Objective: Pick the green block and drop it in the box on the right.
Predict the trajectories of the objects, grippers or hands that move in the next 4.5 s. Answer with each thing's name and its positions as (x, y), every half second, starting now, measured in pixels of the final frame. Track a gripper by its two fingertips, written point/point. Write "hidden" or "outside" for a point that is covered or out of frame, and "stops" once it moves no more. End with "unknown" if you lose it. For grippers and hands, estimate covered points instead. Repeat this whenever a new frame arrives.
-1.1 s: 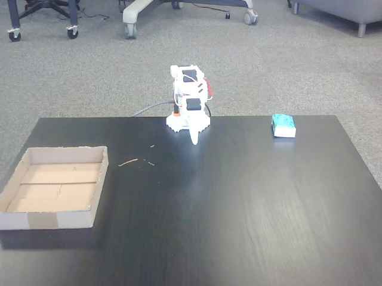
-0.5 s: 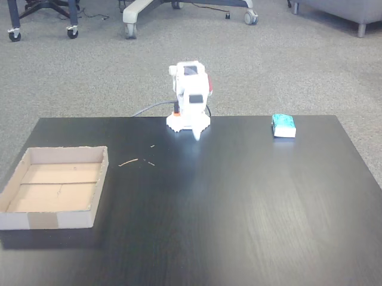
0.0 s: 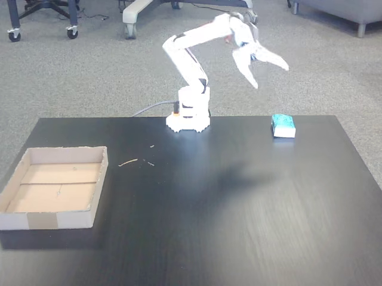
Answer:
green and white block: (284, 126) (283, 125) (236, 122) (119, 116) (84, 137) (70, 165) (58, 187) stops
white robot gripper: (257, 88)/(288, 70) (266, 116)/(292, 108) (228, 127)/(242, 126) (116, 112)/(109, 114) (123, 112)/(115, 115) (161, 118)/(155, 118) (191, 123)/(188, 123) (195, 132)/(193, 131) (198, 141)/(197, 139) (192, 146)/(190, 145)

